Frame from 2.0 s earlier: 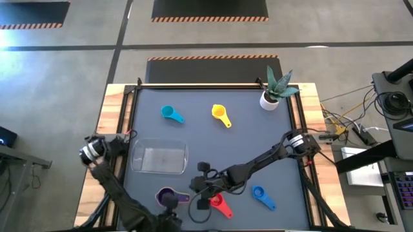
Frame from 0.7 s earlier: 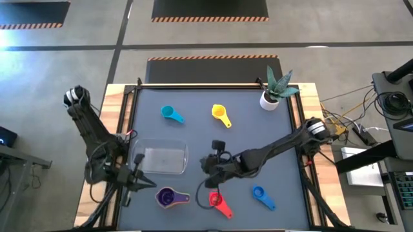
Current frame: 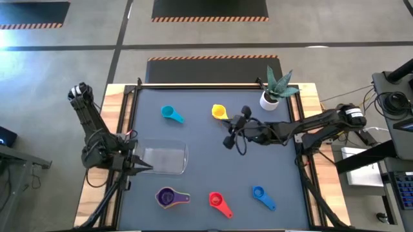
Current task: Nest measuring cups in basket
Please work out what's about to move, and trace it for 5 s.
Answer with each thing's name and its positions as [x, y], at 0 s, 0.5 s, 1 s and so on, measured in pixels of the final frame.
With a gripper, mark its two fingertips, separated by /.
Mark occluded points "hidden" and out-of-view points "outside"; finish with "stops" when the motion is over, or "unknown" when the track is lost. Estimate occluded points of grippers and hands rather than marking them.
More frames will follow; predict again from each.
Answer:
yellow measuring cup: [221, 114] [221, 114] [221, 114] [221, 114] [219, 113] [218, 113] [210, 121] [191, 151] [172, 179] [169, 192] [170, 196]
robot's left gripper: [152, 168]/[152, 168] [150, 153]/[150, 153] [149, 149]/[149, 149] [150, 147]/[150, 147] [150, 148]/[150, 148] [150, 149]/[150, 149] [151, 149]/[151, 149] [150, 146]/[150, 146] stops
robot's right gripper: [221, 120]/[221, 120] [227, 114]/[227, 114] [225, 112]/[228, 108] [218, 117]/[226, 109] [218, 118]/[226, 111] [219, 119]/[223, 115] [214, 125]/[218, 122] [198, 159]/[200, 153] [179, 183]/[180, 177] [177, 196]/[177, 189] [179, 198]/[179, 190]

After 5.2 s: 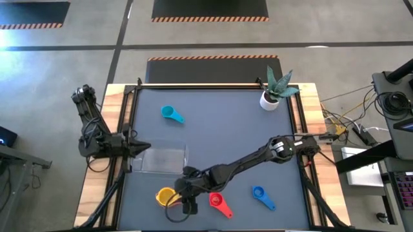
robot's right gripper: [178, 198]/[179, 189] [177, 174]/[179, 164] [176, 125]/[180, 117] [179, 108]/[182, 102] [179, 113]/[183, 106] [175, 114]/[180, 105] [175, 118]/[180, 108] [177, 120]/[182, 110] [174, 116]/[179, 106] [177, 121]/[182, 111] [179, 119]/[183, 109]

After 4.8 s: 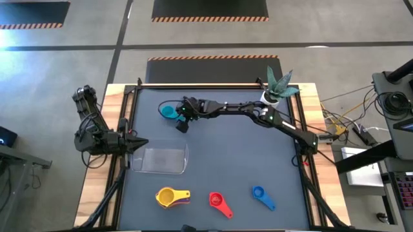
teal measuring cup: [171, 113] [171, 113] [172, 113] [173, 110] [171, 125] [168, 152] [165, 186] [170, 192] [170, 195] stops
robot's left gripper: [148, 141]/[148, 141] [148, 141]/[148, 141] [148, 141]/[148, 141] [148, 141]/[148, 141] [149, 144]/[149, 144] [150, 147]/[150, 147] stops
robot's right gripper: [178, 120]/[183, 110] [180, 117]/[182, 112] [181, 117]/[182, 113] [182, 114]/[184, 110] [182, 122]/[184, 118] [180, 156]/[182, 151] [179, 192]/[179, 186] [183, 196]/[183, 190] [183, 199]/[183, 191] [184, 196]/[185, 188] [213, 202]/[216, 194]

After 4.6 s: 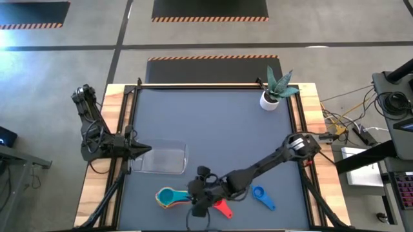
red measuring cup: [219, 204] [219, 204] [219, 204] [219, 204] [219, 204] [219, 204] [219, 204] [219, 204] [219, 204] [216, 203] [201, 201]
robot's right gripper: [186, 196]/[187, 187] [215, 207]/[218, 199] [218, 210]/[222, 202] [219, 210]/[224, 203] [222, 209]/[227, 202] [218, 215]/[223, 206] [219, 219]/[226, 205] [223, 210]/[231, 197] [221, 212]/[229, 200] [224, 209]/[230, 199] [219, 202]/[219, 202]

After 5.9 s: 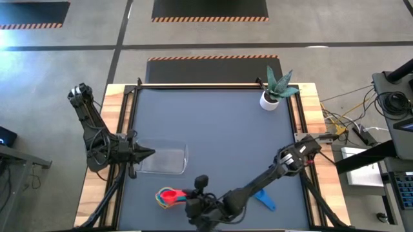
robot's left gripper: [154, 151]/[154, 151] [154, 152]/[154, 152] [154, 152]/[154, 152] [155, 152]/[155, 152] [155, 152]/[155, 152] [155, 152]/[155, 152] [155, 153]/[155, 153] [156, 154]/[156, 154] [158, 158]/[158, 158] stops
robot's right gripper: [183, 190]/[183, 190] [178, 190]/[178, 190] [178, 189]/[178, 189] [179, 185]/[179, 185] [178, 188]/[179, 185] [181, 201]/[182, 195] [205, 203]/[207, 196] [251, 218]/[255, 212] [254, 211]/[259, 205] [264, 199]/[268, 195] [270, 200]/[274, 196]

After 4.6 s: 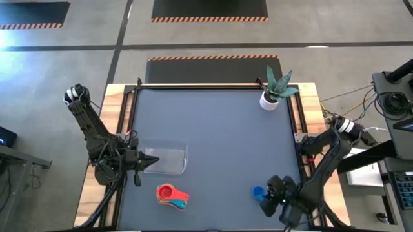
blue measuring cup: [263, 197] [263, 197] [263, 197] [263, 197] [263, 197] [263, 197] [263, 197] [259, 196] [239, 193] [220, 191] [190, 200]
robot's right gripper: [264, 199]/[268, 195] [270, 199]/[274, 195] [269, 202]/[272, 198] [266, 208]/[268, 203] [264, 206]/[269, 198] [263, 207]/[269, 196] [264, 207]/[270, 197] [266, 204]/[269, 199] [247, 203]/[251, 198] [222, 196]/[225, 190] [194, 207]/[196, 200]

